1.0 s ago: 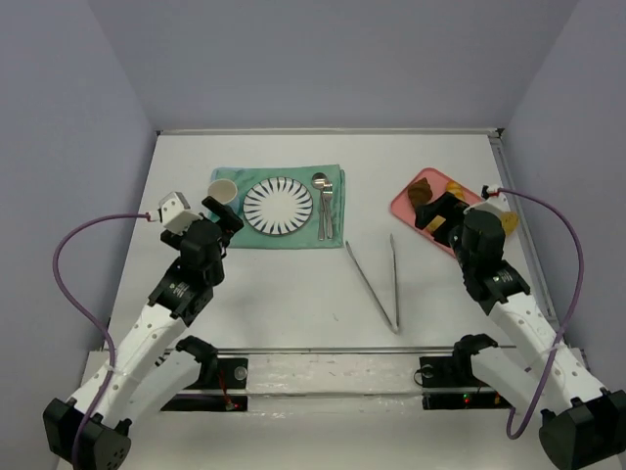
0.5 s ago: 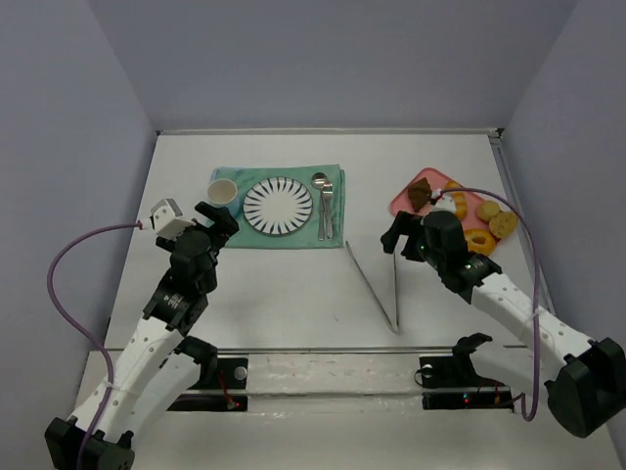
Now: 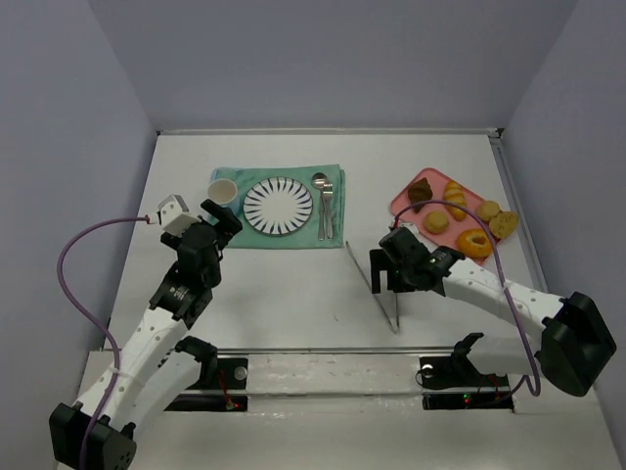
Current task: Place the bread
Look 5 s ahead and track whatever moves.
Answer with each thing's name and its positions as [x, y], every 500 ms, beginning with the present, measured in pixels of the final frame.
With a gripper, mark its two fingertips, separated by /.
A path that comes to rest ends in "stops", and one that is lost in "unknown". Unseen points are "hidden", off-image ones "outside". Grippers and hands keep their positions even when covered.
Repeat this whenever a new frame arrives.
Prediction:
metal tongs: [382, 284] [382, 284] [386, 274] [425, 234] [438, 235] [438, 236] [437, 238] [396, 212] [300, 212] [301, 204] [400, 195]
round golden bun: [436, 222] [436, 222] [436, 222] [436, 222] [436, 222] [436, 222] [438, 221] [376, 181] [280, 201] stops
robot's right gripper: [375, 286]/[407, 284] [367, 302]/[398, 296] [382, 288]/[386, 288] [410, 239]/[414, 240] [431, 242]/[444, 247] [430, 240]/[451, 248] [431, 245]/[440, 248] [390, 219]/[397, 219] [301, 223]/[309, 219] [300, 211]/[316, 206] [389, 195]/[405, 197]

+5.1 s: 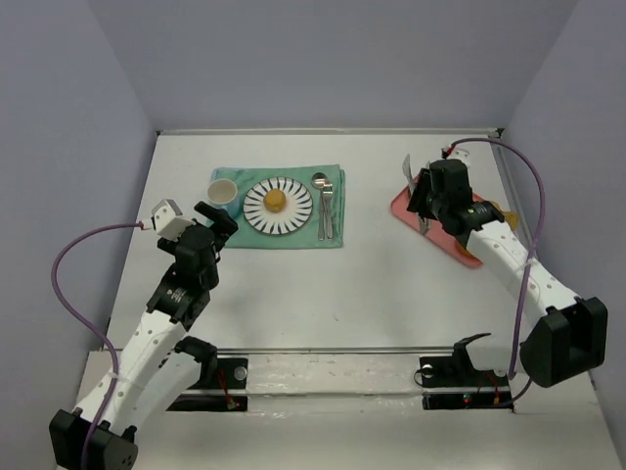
metal tongs: [419, 194] [424, 212] [425, 213] [433, 201] [373, 200] [324, 211] [320, 213] [328, 213] [360, 227] [387, 256] [385, 264]
dark brown croissant: hidden [420, 194] [423, 187] [432, 169] [352, 163] [296, 186] [296, 189] [295, 201] stops
robot's right gripper: [409, 201]/[425, 205] [419, 217]/[437, 223] [418, 226]/[431, 229] [428, 211]/[439, 214] [385, 202]/[397, 201] [315, 225]/[325, 222] [318, 224]/[331, 221] [318, 222]/[334, 218] [354, 222]/[369, 221] [379, 265]/[403, 266] [372, 252]/[404, 255]

